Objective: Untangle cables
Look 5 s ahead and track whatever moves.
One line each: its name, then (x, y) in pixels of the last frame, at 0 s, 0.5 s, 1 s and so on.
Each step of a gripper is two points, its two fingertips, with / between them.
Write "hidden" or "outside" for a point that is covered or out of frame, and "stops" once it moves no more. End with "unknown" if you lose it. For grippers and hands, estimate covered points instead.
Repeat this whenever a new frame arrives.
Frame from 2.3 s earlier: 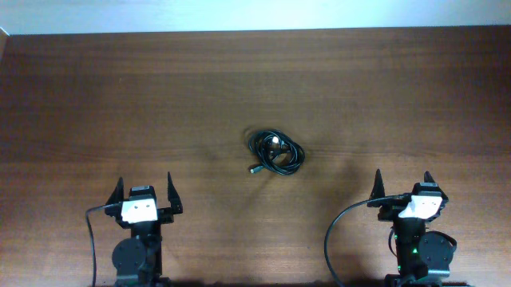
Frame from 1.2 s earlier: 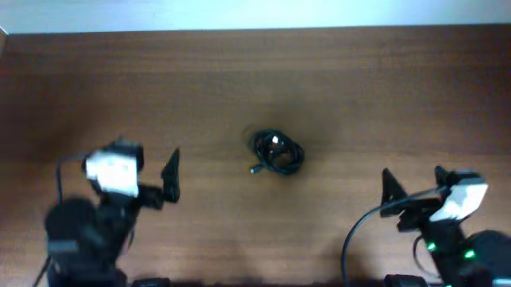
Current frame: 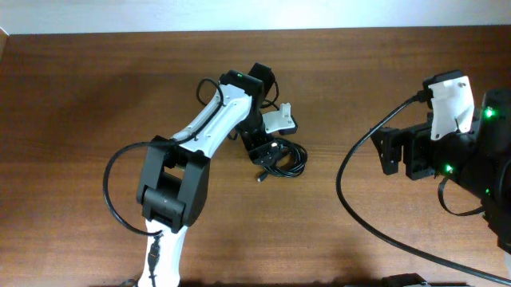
short black cable: (281, 156) (264, 118) (248, 80) (228, 124) (147, 140) (178, 124) (270, 114) (224, 153) (219, 152) (222, 152) (242, 126)
long black cable: (282, 157) (265, 118) (248, 80) (228, 124) (147, 140) (178, 124) (270, 114) (224, 155) (219, 154) (222, 153) (242, 124)
black cable with large plugs: (280, 158) (264, 111) (248, 64) (224, 100) (134, 120) (155, 106) (263, 96) (252, 139) (249, 138) (252, 138) (257, 127)
robot's left gripper: (259, 140)/(269, 164) (268, 90)/(268, 90) (240, 27)/(240, 27) (201, 33)/(201, 33) (175, 34)/(175, 34) (64, 28)/(64, 28) (233, 55)/(233, 55) (212, 84)/(256, 96) (196, 152)/(229, 138) (200, 138)/(220, 128) (239, 78)/(239, 78)
robot's right gripper: (372, 132)/(424, 117) (377, 132)/(423, 119) (282, 171)/(291, 119) (253, 144)/(258, 97) (276, 97)/(276, 97) (409, 63)/(409, 63) (402, 78)/(402, 78) (362, 97)/(412, 76) (362, 97)/(411, 77) (362, 98)/(411, 78) (360, 97)/(403, 80)

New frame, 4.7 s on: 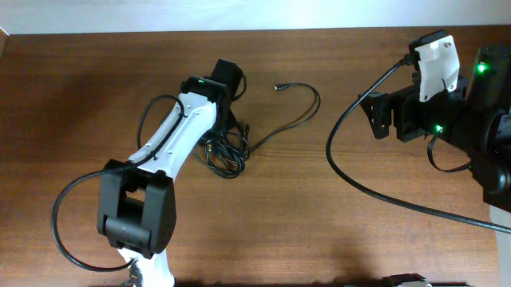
short black cable: (224, 151) (254, 108) (255, 91) (252, 89) (239, 108) (209, 137) (220, 132) (224, 132) (236, 136) (238, 132) (241, 132)
long black cable: (224, 153) (254, 105) (255, 86) (252, 84) (250, 106) (291, 80) (323, 72) (331, 68) (363, 56) (351, 44) (236, 44)
black cable with large plugs: (253, 138) (259, 119) (255, 109) (252, 108) (253, 136) (263, 143) (273, 140) (275, 140) (283, 128) (289, 84) (182, 120)
robot's left gripper: (210, 134)/(211, 133) (238, 58)/(238, 58) (236, 41)/(236, 41) (232, 40)/(232, 40) (205, 44)/(205, 44) (47, 88)/(101, 61) (254, 112)/(284, 120) (284, 123)/(293, 154) (298, 96)/(298, 96) (296, 32)/(296, 32) (204, 32)/(204, 32)
robot's right gripper: (361, 97)/(409, 78) (320, 108)/(353, 86) (239, 152)/(249, 113) (225, 132)/(231, 104) (230, 107)/(230, 107) (376, 54)/(376, 54) (411, 60)/(411, 60) (408, 68)/(408, 68) (401, 67)/(401, 67) (361, 70)/(401, 51) (331, 78)/(372, 60)

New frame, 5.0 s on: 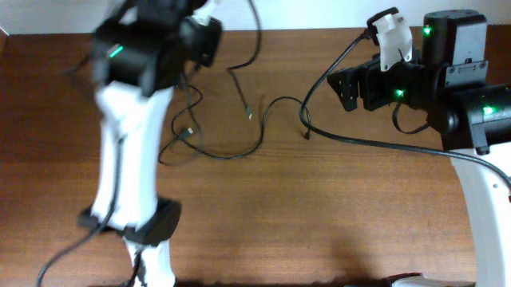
long black cable: (236, 44) (291, 57) (263, 57) (252, 53) (247, 46) (232, 44) (212, 46) (172, 52) (156, 40) (132, 134) (147, 172)
black cable with large plugs: (182, 120) (255, 126) (263, 121) (259, 117) (248, 114) (241, 112) (233, 112) (206, 112) (196, 94) (206, 121) (213, 126)
robot's left gripper: (204, 32)/(204, 32) (298, 106)/(298, 106) (262, 38)/(262, 38) (260, 36)/(260, 36) (250, 21)/(250, 21) (230, 24)/(230, 24) (220, 24)/(220, 24) (173, 18)/(173, 18) outside outside (4, 1)/(88, 0)
robot's right gripper: (331, 78)/(372, 60) (335, 86)/(376, 66) (304, 103)/(334, 73) (249, 104)/(276, 57) (213, 122)/(233, 76) (196, 119)/(196, 119) (205, 82)/(242, 33) (352, 56)/(408, 23) (307, 66)/(344, 42) (239, 106)/(267, 84) (215, 201)/(218, 169)

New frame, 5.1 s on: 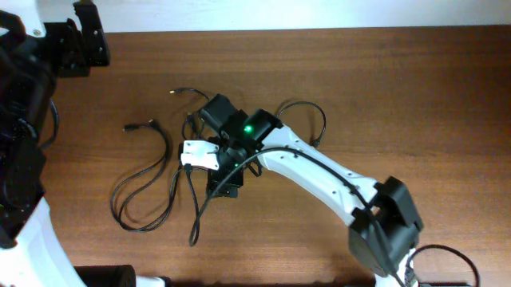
long black cable: (150, 180) (217, 137) (338, 49) (315, 43) (374, 73) (375, 69) (407, 58) (471, 116) hidden (498, 75) (464, 89)
black cable with large plugs: (214, 128) (221, 126) (241, 116) (267, 85) (281, 91) (282, 85) (264, 69) (194, 78) (234, 86) (243, 79) (238, 76)
robot's left gripper: (6, 2)/(90, 1) (10, 3)/(93, 3) (22, 6)/(102, 8) (44, 7)/(119, 12) (274, 78)/(284, 110) (331, 81)/(322, 116) (172, 31)/(172, 31) (120, 15)/(120, 15) (245, 23)/(245, 23) (238, 13)/(238, 13) (234, 27)/(234, 27)
robot's right gripper: (208, 196)/(209, 164) (223, 192)/(223, 192) outside (352, 18)/(352, 18) (439, 10)/(439, 10) (422, 40)/(422, 40) (447, 43)/(447, 43) outside outside outside outside

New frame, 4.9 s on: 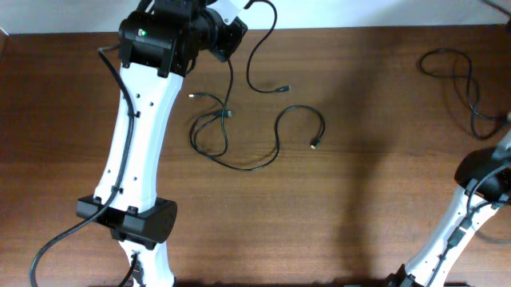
short black cable: (255, 136) (255, 136) (255, 136) (255, 136) (255, 136) (255, 136) (255, 136) (255, 136) (260, 133) (267, 130) (286, 128)
long black cable: (465, 89) (463, 88) (463, 88) (463, 88) (458, 78) (453, 69) (449, 59) stops
black cable with large plugs: (240, 77) (233, 73) (233, 75) (233, 80) (234, 80) (236, 81) (237, 81) (238, 72) (258, 63) (282, 54) (310, 58)
robot's left gripper: (235, 24)/(235, 24) (221, 22)/(221, 22) (221, 25)/(221, 25) (219, 36)/(219, 36) (221, 37)/(221, 37) (223, 36)/(223, 36) (225, 37)/(225, 37) (227, 25)/(227, 25) (227, 8)/(227, 8) outside outside
robot's right gripper: outside (428, 8)/(460, 35) (463, 89)/(446, 111) (497, 84)/(467, 106) (488, 97)/(472, 117) (481, 45)/(481, 45) outside/(496, 19) outside (336, 42)/(373, 5) (356, 40)/(415, 15) (396, 30)/(457, 19)

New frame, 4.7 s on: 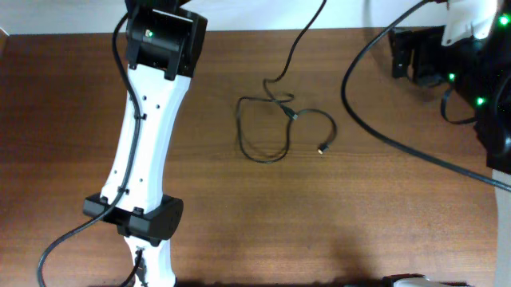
short black cable: (281, 127) (289, 129) (297, 131) (302, 133) (301, 134) (300, 134) (299, 136) stops
black cable with large plugs: (291, 52) (320, 61) (348, 70) (366, 85) (361, 113) (357, 140) (386, 127) (427, 100) (462, 77) (457, 84) (450, 81)
robot's left gripper: outside outside outside outside/(405, 11) outside outside/(239, 19) (184, 9)/(236, 36) (182, 23)/(232, 51) (185, 33)/(233, 60) (186, 28)/(234, 55) (185, 34)/(232, 61)
robot's right gripper: (389, 32)/(450, 18) (394, 30)/(454, 18) outside outside (388, 36)/(432, 31) (360, 110)/(379, 96) (314, 129)/(322, 116) outside outside outside (498, 58)/outside

